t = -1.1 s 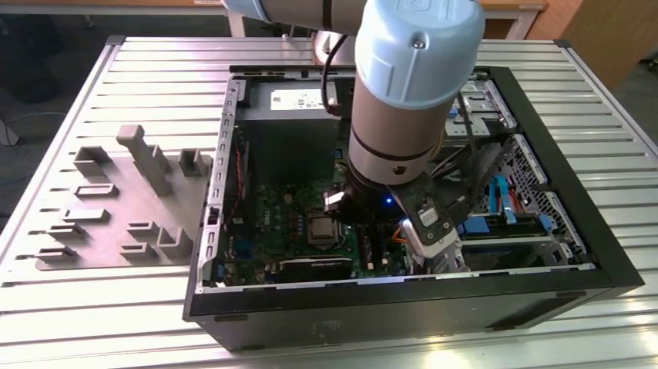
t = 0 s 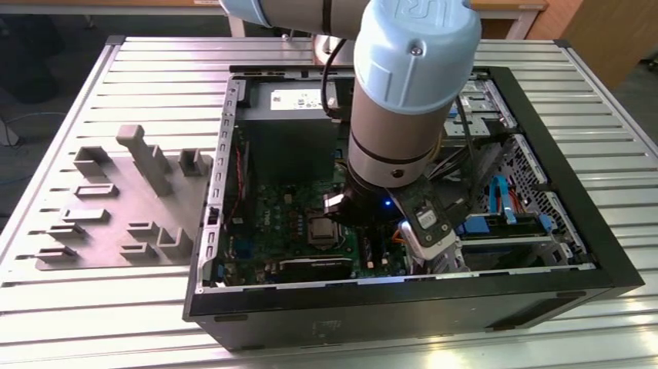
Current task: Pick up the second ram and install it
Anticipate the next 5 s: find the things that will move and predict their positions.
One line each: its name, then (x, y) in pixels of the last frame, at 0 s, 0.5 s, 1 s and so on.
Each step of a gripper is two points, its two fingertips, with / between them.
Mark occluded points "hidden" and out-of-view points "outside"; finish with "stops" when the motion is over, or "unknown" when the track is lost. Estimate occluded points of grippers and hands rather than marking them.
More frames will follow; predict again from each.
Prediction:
gripper: (367, 234)/(367, 234) (367, 234)/(367, 234) (367, 234)/(367, 234) (367, 234)/(367, 234) (368, 234)/(367, 234) (369, 230)/(368, 230) (370, 226)/(369, 226) (370, 225)/(369, 225) (369, 221)/(369, 221) (368, 214)/(367, 214) (368, 210)/(367, 211)

